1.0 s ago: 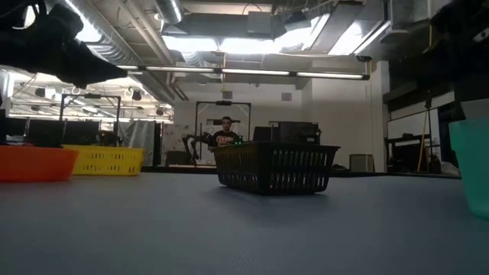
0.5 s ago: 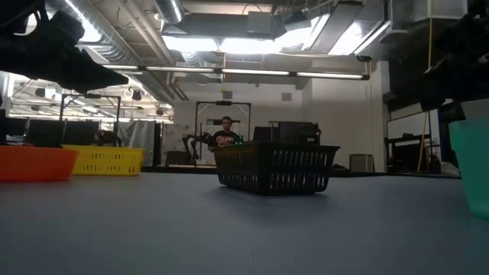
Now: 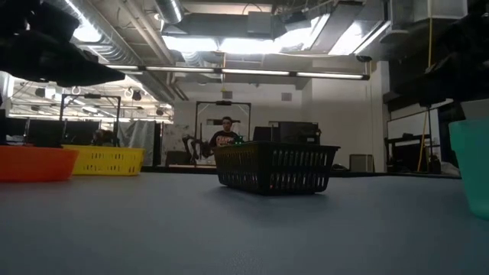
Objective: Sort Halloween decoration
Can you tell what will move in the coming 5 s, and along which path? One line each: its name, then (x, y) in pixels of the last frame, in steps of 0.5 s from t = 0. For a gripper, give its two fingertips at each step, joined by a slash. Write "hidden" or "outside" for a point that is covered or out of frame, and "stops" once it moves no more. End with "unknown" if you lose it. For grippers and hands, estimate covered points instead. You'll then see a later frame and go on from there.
robot's right gripper: (397, 84)/(397, 84) (397, 84)/(396, 84) (397, 84)/(397, 84) (387, 78)/(387, 79) (385, 74)/(385, 74) (385, 74)/(385, 74) (389, 62)/(388, 62) (394, 64)/(393, 64) (389, 67)/(388, 68) stops

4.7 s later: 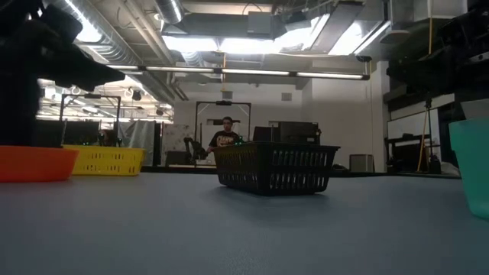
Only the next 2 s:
robot's left gripper: (124, 76)/(124, 76) (120, 73)/(120, 73) (117, 59)/(117, 59) stops

